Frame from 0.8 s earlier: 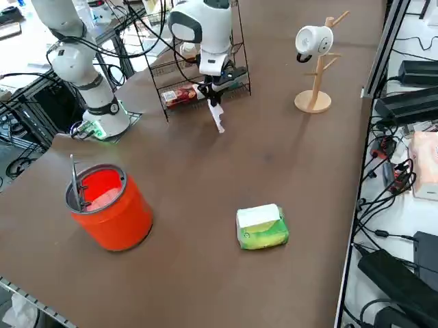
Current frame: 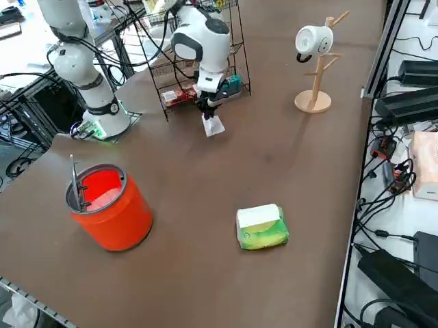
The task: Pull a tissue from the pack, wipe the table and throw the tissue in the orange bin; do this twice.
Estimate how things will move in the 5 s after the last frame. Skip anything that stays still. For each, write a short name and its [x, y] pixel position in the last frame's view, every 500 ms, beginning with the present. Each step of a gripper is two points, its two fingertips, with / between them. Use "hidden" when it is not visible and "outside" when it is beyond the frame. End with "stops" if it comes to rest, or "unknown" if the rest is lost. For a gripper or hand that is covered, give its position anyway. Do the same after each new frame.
white tissue: [213, 125] [212, 126] [213, 125] [213, 123] [211, 120] [209, 117] [203, 114] [190, 111] [163, 120] [136, 128] [117, 149]
gripper: [209, 118]/[209, 118] [208, 124]/[208, 123] [211, 123]/[212, 123] [218, 122]/[219, 121] [220, 119]/[221, 119] [212, 111]/[212, 110] [199, 102]/[200, 101] [183, 99]/[184, 99] [161, 106]/[162, 106] [127, 114]/[127, 114] [100, 131]/[101, 131]

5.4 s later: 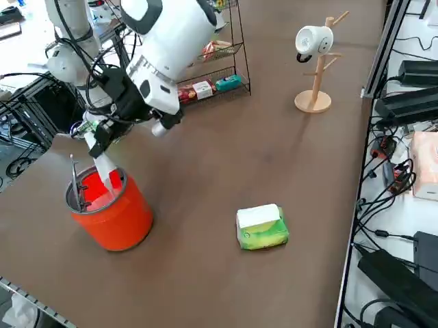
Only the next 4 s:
gripper: [97, 152]/[97, 152] [106, 170]/[107, 169] [106, 181]/[114, 172] [105, 184]/[122, 164] [156, 142]/[168, 124] [198, 112]/[208, 90] [211, 75]/[224, 51] [201, 45]/[216, 26] [189, 32]/[204, 16]

